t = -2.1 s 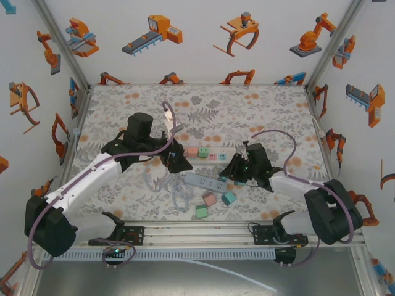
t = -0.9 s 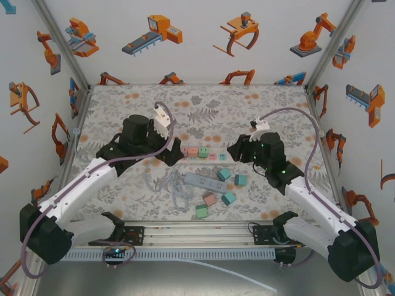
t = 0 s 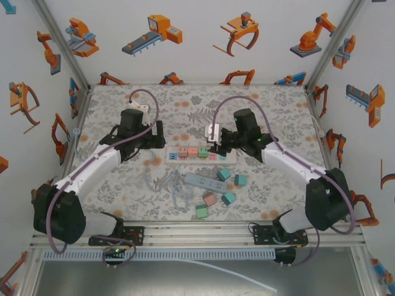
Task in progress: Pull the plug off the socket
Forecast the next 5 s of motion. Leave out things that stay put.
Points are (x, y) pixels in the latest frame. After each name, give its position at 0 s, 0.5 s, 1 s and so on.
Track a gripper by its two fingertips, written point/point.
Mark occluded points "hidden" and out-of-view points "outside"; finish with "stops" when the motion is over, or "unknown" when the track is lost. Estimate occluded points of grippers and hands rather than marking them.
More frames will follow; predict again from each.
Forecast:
green cube plug: (203, 152) (203, 152) (203, 152) (203, 152) (203, 150) (202, 144) (206, 134) (229, 140) (241, 157) (239, 167) (240, 169)
robot's left gripper: (146, 131)/(164, 131) (157, 141)/(170, 139) (161, 148)/(171, 146) (164, 148)/(174, 147) (165, 148)/(175, 147) (165, 147)/(175, 147) (161, 144)/(173, 144) (162, 133)/(174, 133) (180, 134)/(187, 142) (185, 140)/(191, 154) (185, 141)/(191, 155)
robot's right gripper: (203, 148)/(204, 136) (198, 155)/(197, 145) (195, 154)/(195, 147) (195, 154)/(194, 147) (194, 153)/(194, 147) (194, 149)/(194, 142) (196, 132)/(199, 125) (236, 121)/(241, 121) (248, 149)/(252, 152) (243, 156)/(247, 159) (245, 156)/(251, 162)

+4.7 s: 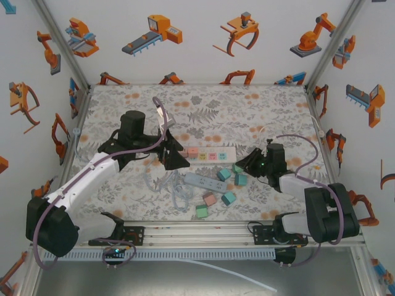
salmon cube plug: (193, 152) (193, 152) (193, 152) (193, 152) (193, 152) (193, 152) (193, 152) (193, 152) (192, 152) (189, 143) (187, 131)
robot's left gripper: (185, 141)/(191, 155) (185, 142)/(191, 155) (176, 135)/(187, 148) (157, 127)/(176, 138) (145, 129)/(166, 134) (148, 134)/(166, 133) (155, 146)/(168, 144) (159, 151)/(171, 149) stops
robot's right gripper: (243, 156)/(247, 160) (248, 157)/(255, 163) (252, 143)/(260, 147) (217, 149)/(226, 141) (192, 150)/(194, 137) (185, 153)/(186, 142) (185, 153)/(186, 147) (184, 153)/(185, 147) (184, 153)/(185, 147) (182, 146)/(183, 140) (178, 135)/(180, 129)

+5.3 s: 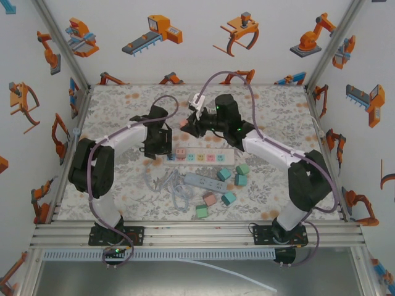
salmon cube plug: (185, 125) (208, 122) (230, 155) (247, 184) (245, 191) stops
robot's left gripper: (158, 149)/(170, 148) (154, 133)/(168, 133) (174, 130)/(186, 142) (183, 136)/(189, 154) (190, 149)/(192, 171) (188, 147)/(192, 168) (179, 138)/(188, 160) (163, 129)/(180, 147) (143, 124)/(164, 132) (141, 133)/(161, 131) (151, 142)/(164, 137)
robot's right gripper: (179, 121)/(182, 115) (212, 106)/(217, 105) (250, 140)/(255, 143) (252, 174)/(256, 178) (250, 181)/(254, 185) (250, 180)/(255, 187) (254, 165)/(262, 172) (236, 138)/(246, 135) (198, 146)/(201, 134) (181, 150)/(182, 139) (175, 153)/(175, 146)

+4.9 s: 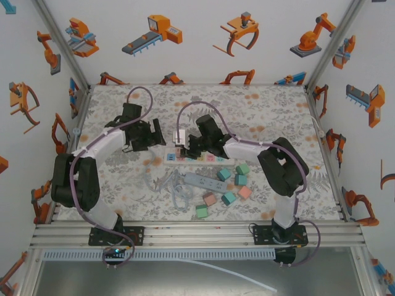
dusty pink cube plug: (181, 153) (181, 153) (180, 152) (178, 148) (178, 140) (190, 141) (214, 154) (238, 166) (252, 176) (250, 180) (250, 183)
robot's left gripper: (148, 139)/(163, 135) (158, 152)/(171, 148) (156, 150)/(168, 147) (156, 150)/(168, 146) (154, 143)/(166, 140) (169, 132)/(179, 132) (181, 131)/(186, 139) (185, 138)/(188, 150) (184, 140)/(189, 153) stops
robot's right gripper: (175, 153)/(176, 145) (175, 153)/(175, 146) (173, 152)/(174, 145) (171, 148)/(172, 142) (171, 139)/(172, 132) (181, 127)/(184, 120) (224, 113)/(229, 110) (259, 145)/(264, 147) (259, 163)/(264, 167) (260, 169)/(265, 173) (252, 169)/(257, 173)

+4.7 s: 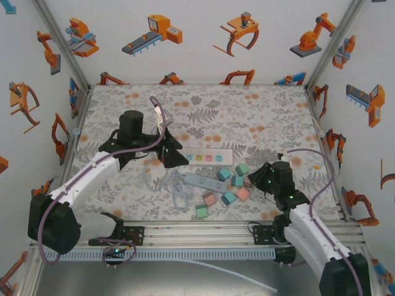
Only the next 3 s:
robot's left gripper: (184, 139)/(189, 153) (183, 140)/(189, 153) (170, 129)/(184, 140) (118, 136)/(142, 136) (99, 146)/(122, 141) (101, 145)/(124, 141) (108, 143)/(129, 139)
robot's right gripper: (256, 168)/(260, 172) (253, 170)/(260, 175) (261, 147)/(274, 153) (274, 139)/(294, 145) (268, 137)/(288, 140) stops

